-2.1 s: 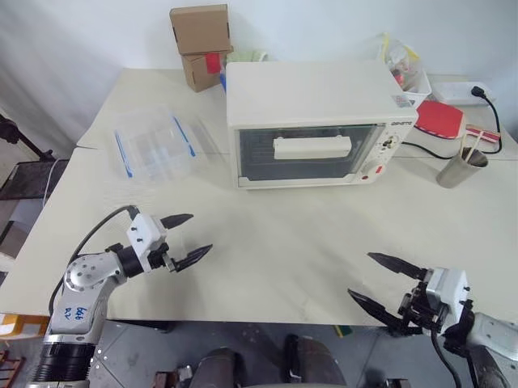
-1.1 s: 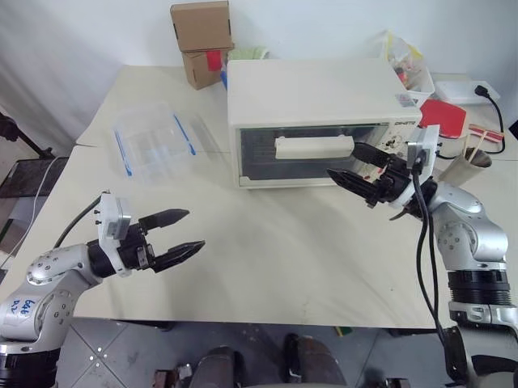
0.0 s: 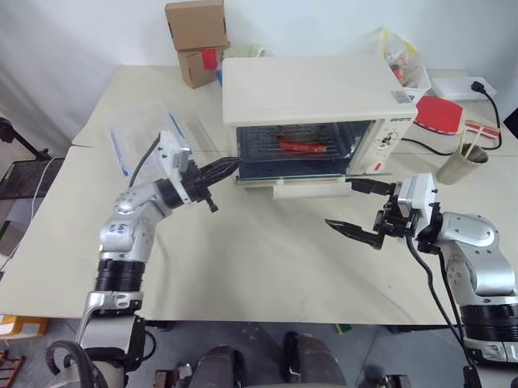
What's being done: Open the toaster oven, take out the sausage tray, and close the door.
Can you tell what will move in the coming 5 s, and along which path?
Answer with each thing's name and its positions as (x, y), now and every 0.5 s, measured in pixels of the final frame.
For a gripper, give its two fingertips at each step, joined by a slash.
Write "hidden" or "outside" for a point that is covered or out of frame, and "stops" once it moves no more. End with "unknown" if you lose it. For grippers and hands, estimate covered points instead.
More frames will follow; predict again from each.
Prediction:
glass toaster oven door with white handle: (307, 182) (311, 197) (305, 208) (304, 212) (298, 214) (297, 214) (295, 214) (297, 213) (299, 212) stops
ribbed metal baking tray: (295, 145) (302, 145) (299, 145) (296, 145) (291, 145) (290, 145) (287, 145) (291, 158) (297, 175) (300, 193) (290, 208)
red sausage: (302, 146) (309, 147) (305, 147) (302, 147) (297, 146) (296, 146) (294, 146) (308, 163) (326, 187) (341, 208) (333, 213)
left gripper: (240, 158)/(239, 165) (264, 184)/(262, 188) (260, 202)/(263, 209) (230, 199)/(244, 215) (213, 199)/(234, 220) (217, 191)/(238, 212) (235, 156)/(257, 178) (233, 158)/(252, 176) (226, 175)/(242, 189) (222, 191)/(234, 201) (242, 203)/(239, 208)
right gripper: (345, 179)/(325, 220) (384, 211)/(357, 243) (420, 216)/(385, 243) (331, 161)/(309, 198) (282, 146)/(279, 169) (281, 147)/(280, 163) (277, 151)/(278, 159) (282, 168)/(284, 175) (289, 191)/(293, 200) (296, 214)/(300, 223) (291, 229)/(296, 236)

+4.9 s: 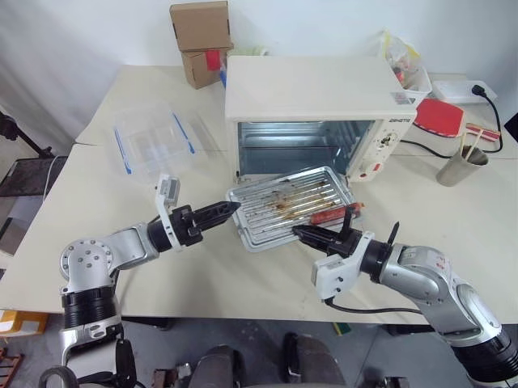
glass toaster oven door with white handle: (302, 210) (302, 210) (302, 210) (300, 211) (300, 207) (300, 201) (304, 174) (312, 154) (325, 156) (332, 157) (319, 155)
ribbed metal baking tray: (291, 208) (281, 208) (281, 209) (240, 216) (204, 227) (177, 232) (170, 234) (209, 232) (264, 239) (287, 248) (280, 246)
red sausage: (335, 213) (323, 209) (325, 209) (282, 213) (246, 217) (217, 216) (209, 217) (245, 224) (297, 248) (321, 266) (314, 265)
left gripper: (240, 204)/(238, 208) (250, 201)/(247, 209) (252, 208)/(248, 215) (210, 216)/(207, 223) (179, 231)/(177, 239) (154, 242)/(153, 250) (147, 245)/(147, 253) (184, 237)/(182, 245) (236, 234)/(232, 240) (250, 236)/(248, 245) (219, 235)/(224, 255)
right gripper: (292, 229)/(297, 236) (282, 227)/(287, 235) (282, 217)/(285, 243) (335, 234)/(333, 245) (353, 226)/(355, 229) (349, 213)/(350, 216) (362, 192)/(359, 202) (383, 217)/(374, 246) (403, 258)/(391, 304) (413, 266)/(399, 314) (411, 258)/(397, 304)

